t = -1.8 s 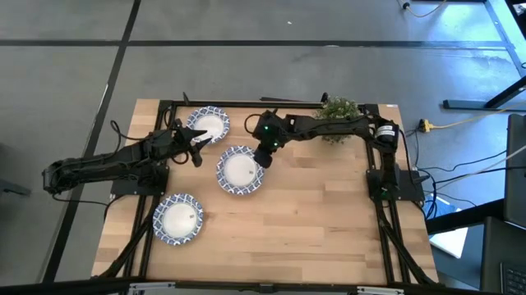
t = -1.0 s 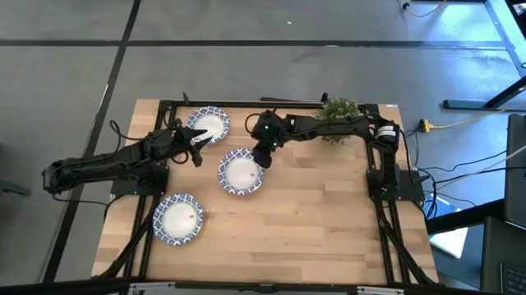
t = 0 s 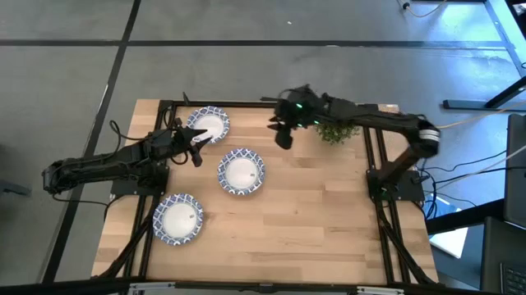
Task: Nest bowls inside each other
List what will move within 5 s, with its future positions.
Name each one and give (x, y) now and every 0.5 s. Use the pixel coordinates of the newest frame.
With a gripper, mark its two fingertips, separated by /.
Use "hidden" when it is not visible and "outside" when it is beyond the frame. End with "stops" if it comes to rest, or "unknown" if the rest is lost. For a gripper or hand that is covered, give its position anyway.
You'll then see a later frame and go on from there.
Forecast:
robot's left gripper: (208, 131)/(211, 137) (208, 131)/(211, 137) (208, 131)/(211, 137) (208, 128)/(212, 135) (208, 128)/(212, 135) (205, 126)/(210, 133) (203, 128)/(208, 134) (199, 125)/(204, 131) (200, 125)/(205, 131) (197, 121)/(206, 132) (203, 128)/(210, 139)
robot's right gripper: (267, 126)/(268, 121) (287, 155)/(288, 149) (298, 162)/(299, 157) (315, 160)/(315, 154) (319, 149)/(320, 143) (320, 137)/(322, 132) stops

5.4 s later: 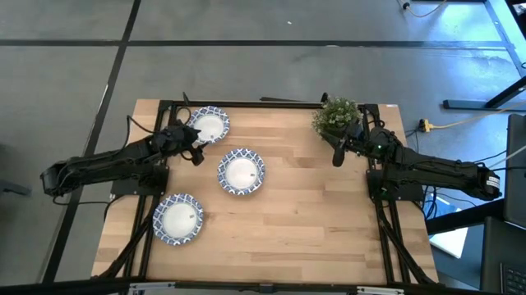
blue patterned white bowl: (208, 125) (208, 125) (208, 125) (208, 125) (208, 125) (208, 124) (205, 125) (202, 126) (210, 129) (224, 135) (229, 133)
robot's left gripper: (201, 132)/(208, 143) (205, 135)/(211, 146) (201, 134)/(208, 145) (201, 135)/(208, 145) (201, 134)/(208, 145) (203, 136)/(207, 143) (204, 138)/(207, 142) (208, 142)/(208, 142) (214, 139)/(214, 139) (223, 141)/(223, 141) (227, 143)/(227, 143)

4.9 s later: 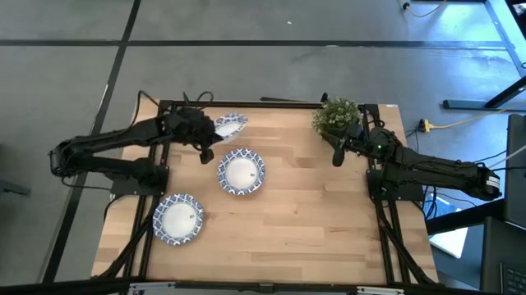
blue patterned white bowl: (241, 171) (241, 172) (242, 183) (242, 191) stops
blue patterned white bowl: (227, 129) (239, 150) (244, 159) (247, 169) (242, 179) (240, 183) stops
robot's left gripper: (223, 139)/(223, 139) (235, 163)/(235, 163) (240, 176)/(240, 176) (238, 182)/(238, 182) (235, 195)/(235, 195) (234, 197)/(234, 199) (233, 193)/(232, 201) (209, 195)/(207, 203) (198, 201)/(196, 209) (195, 208)/(193, 215) (198, 196)/(195, 203)

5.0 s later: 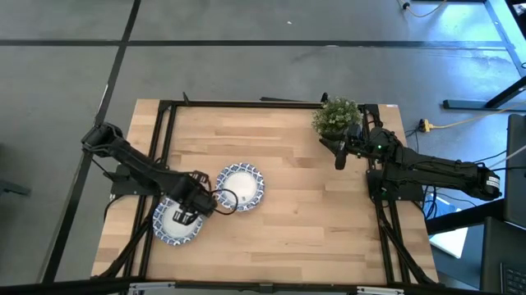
blue patterned white bowl: (178, 219) (178, 219) (178, 219) (177, 219) (177, 220) (177, 221) (183, 220) (192, 217) (215, 205) (241, 178) (235, 181)
robot's left gripper: (198, 196)/(195, 203) (195, 191)/(192, 200) (194, 191)/(191, 201) (196, 193)/(192, 204) (198, 199)/(193, 209) (197, 199)/(193, 209) (193, 206)/(193, 207) (197, 198)/(196, 198) (209, 190)/(209, 190) (235, 161)/(235, 161) (224, 167)/(224, 167)

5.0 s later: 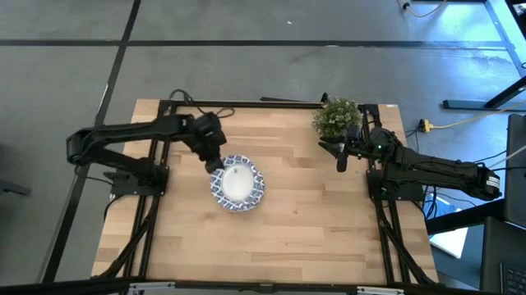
robot's left gripper: (224, 167)/(224, 167) (227, 175)/(227, 175) (226, 174)/(227, 175) (226, 169)/(228, 174) (234, 155)/(236, 162) (215, 119)/(218, 127) (206, 135)/(205, 144) (192, 133)/(194, 142) (194, 136)/(196, 144) (193, 133)/(196, 141) (186, 124)/(191, 131)
robot's right gripper: (319, 143)/(320, 139) (319, 143)/(320, 138) (319, 143)/(320, 138) (319, 143)/(320, 138) (319, 143)/(320, 138) (321, 141)/(322, 136) (333, 141)/(333, 135) (332, 141)/(333, 136) (330, 142)/(331, 137) (330, 140)/(332, 135) (332, 134)/(334, 129)

